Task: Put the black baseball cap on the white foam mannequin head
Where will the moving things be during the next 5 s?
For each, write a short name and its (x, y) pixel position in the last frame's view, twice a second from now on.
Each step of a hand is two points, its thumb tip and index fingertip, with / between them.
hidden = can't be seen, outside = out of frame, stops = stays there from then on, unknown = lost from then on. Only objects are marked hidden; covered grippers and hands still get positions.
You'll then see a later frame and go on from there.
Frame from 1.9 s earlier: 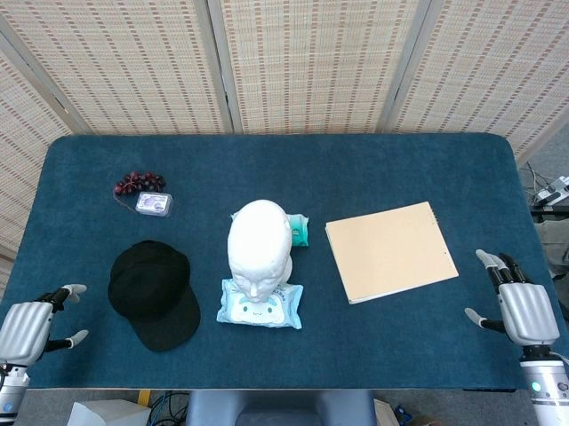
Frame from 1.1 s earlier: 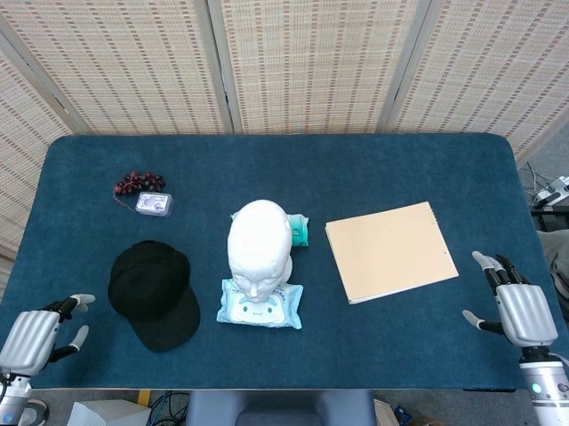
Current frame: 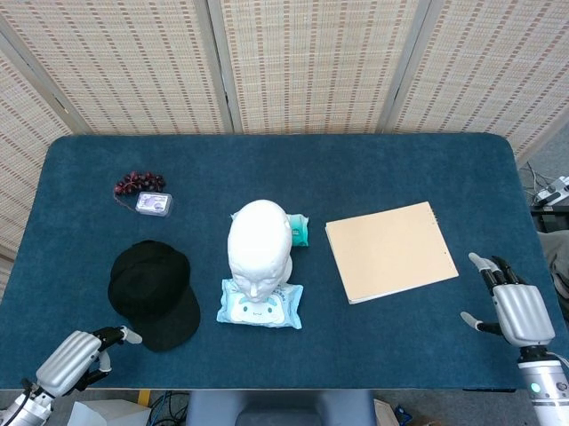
black baseball cap: (154, 294) (154, 294) (152, 292) (142, 284) (131, 275) stops
left robot hand: (104, 353)/(141, 341) (120, 342)/(155, 328) (117, 328)/(149, 316) (108, 318)/(139, 304) (101, 313)/(128, 296) (118, 331)/(131, 306) (133, 343)/(138, 312) (142, 337)/(145, 308) (147, 333)/(148, 306) (148, 330)/(148, 305) (146, 327)/(143, 303)

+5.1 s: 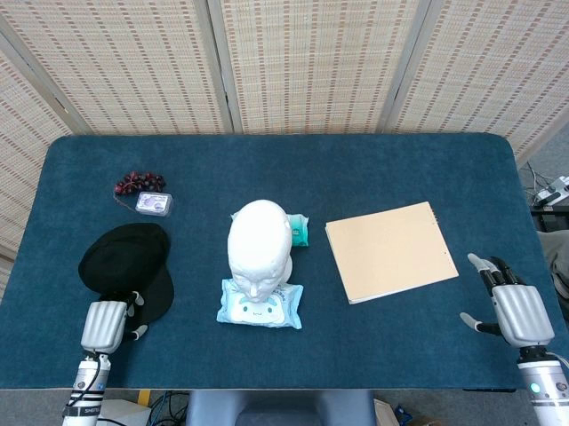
black baseball cap: (128, 272) (124, 268) (117, 264) (117, 264) (117, 264) (117, 264) (117, 264) (115, 260) (114, 256) (113, 254) (111, 251)
left robot hand: (146, 327)/(142, 303) (134, 324)/(130, 301) (120, 320)/(114, 298) (121, 327)/(118, 304) (128, 324)/(126, 301) (129, 320)/(125, 298) (127, 318)/(123, 294) (124, 313)/(119, 288) (123, 307)/(117, 279) (123, 302)/(118, 276) (118, 298)/(115, 278)

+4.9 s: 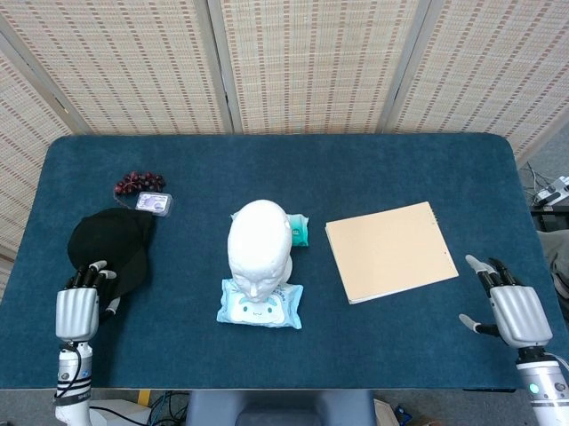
black baseball cap: (111, 251) (110, 249) (109, 247) (109, 246) (107, 244) (106, 241) (103, 234) (105, 226) (113, 218) (124, 209) (143, 196)
left robot hand: (119, 298)/(116, 275) (116, 296)/(112, 285) (114, 293)/(111, 285) (113, 291)/(110, 283) (110, 286)/(107, 278) (101, 280)/(99, 272) (87, 273)/(86, 266) (80, 268)/(78, 260) (83, 265)/(80, 257) (93, 259)/(91, 250) (111, 247)/(109, 238)
right robot hand: (460, 315)/(466, 256) (460, 314)/(467, 256) (461, 314)/(467, 256) (461, 314)/(469, 255) (464, 314)/(473, 255) (467, 314)/(476, 255) (467, 314)/(476, 254) (467, 313)/(477, 254) (468, 313)/(479, 253) stops

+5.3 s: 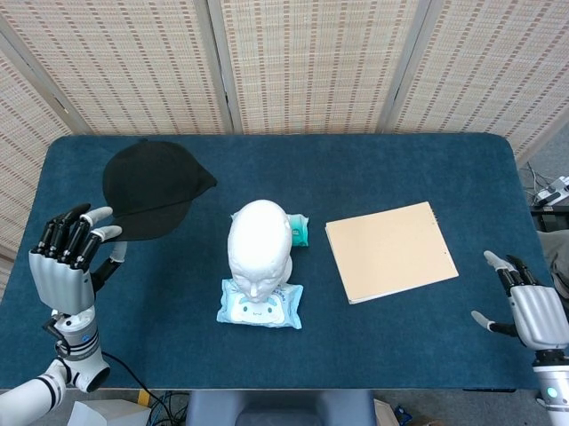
black baseball cap: (153, 189) (189, 190) (222, 192) (243, 198) (253, 210) (254, 223) (255, 234) (255, 243) (251, 250) (246, 251) (246, 249)
left robot hand: (122, 241)/(121, 231) (156, 242)/(157, 231) (190, 242)/(192, 231) (211, 248)/(214, 238) (224, 261)/(228, 251) (227, 278)/(232, 266) (227, 292)/(233, 280) (230, 303)/(236, 288) (224, 308)/(230, 294) (213, 308)/(217, 295) (209, 304)/(213, 292)
right robot hand: (472, 311)/(485, 252) (476, 311)/(490, 251) (479, 311)/(495, 250) (483, 311)/(499, 250) (487, 310)/(504, 250) (489, 309)/(505, 249) (489, 309)/(506, 248) (489, 309)/(507, 248) (488, 309)/(505, 249) (487, 310)/(502, 250) (486, 311)/(501, 251)

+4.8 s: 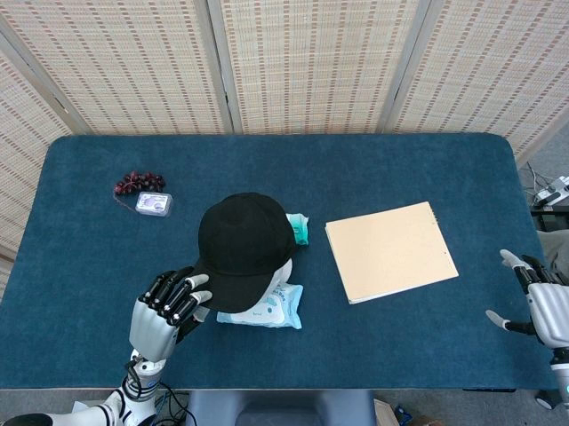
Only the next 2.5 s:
left robot hand: (208, 307)/(212, 295) (205, 300)/(211, 288) (196, 298)/(202, 286) (184, 303)/(191, 290) (155, 302)/(160, 288) (124, 299)/(132, 283)

